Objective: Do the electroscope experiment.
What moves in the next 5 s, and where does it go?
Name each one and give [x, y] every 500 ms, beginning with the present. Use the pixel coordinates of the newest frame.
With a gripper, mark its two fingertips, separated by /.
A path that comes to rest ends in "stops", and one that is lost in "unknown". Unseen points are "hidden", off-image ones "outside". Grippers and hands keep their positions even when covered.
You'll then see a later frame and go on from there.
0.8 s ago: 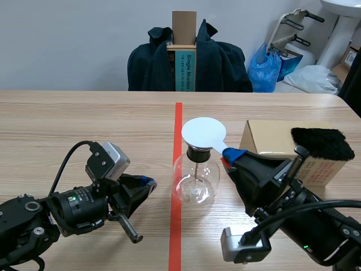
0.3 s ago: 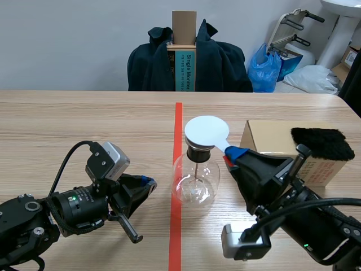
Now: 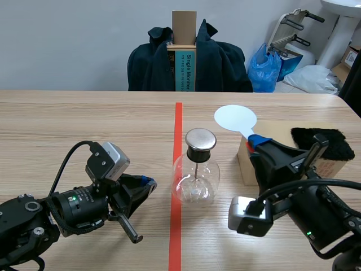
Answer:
white round paddle with red-taped handle: [239, 125] [276, 117] [223, 132] [211, 139] [216, 136] [257, 125] [284, 134] [276, 147] [278, 147] stops
robot's left gripper: [152, 183]/[152, 183] [152, 183]/[152, 183] [152, 183]/[152, 183] [152, 183]/[152, 183] [152, 183]/[152, 183] [152, 183]/[152, 183] [152, 183]/[152, 183] [152, 183]/[152, 183] [152, 184]/[152, 184] [152, 184]/[152, 184] [113, 192]/[113, 192]
robot's right gripper: [251, 140]/[252, 140] [284, 131]/[284, 130] [239, 147]/[239, 146] [223, 158]/[223, 157] [223, 158]/[223, 157] [274, 134]/[275, 133] [289, 159]/[290, 159] [282, 161]/[282, 160] [286, 157]/[286, 156] [283, 182]/[314, 143] outside

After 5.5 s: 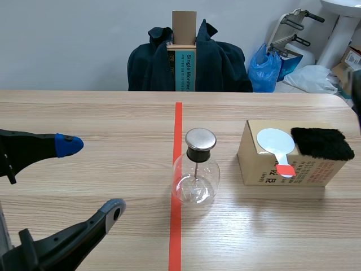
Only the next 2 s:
robot's right gripper: [358, 68]/outside [311, 97]/outside [311, 102]/outside [310, 99]/outside [310, 99]/outside

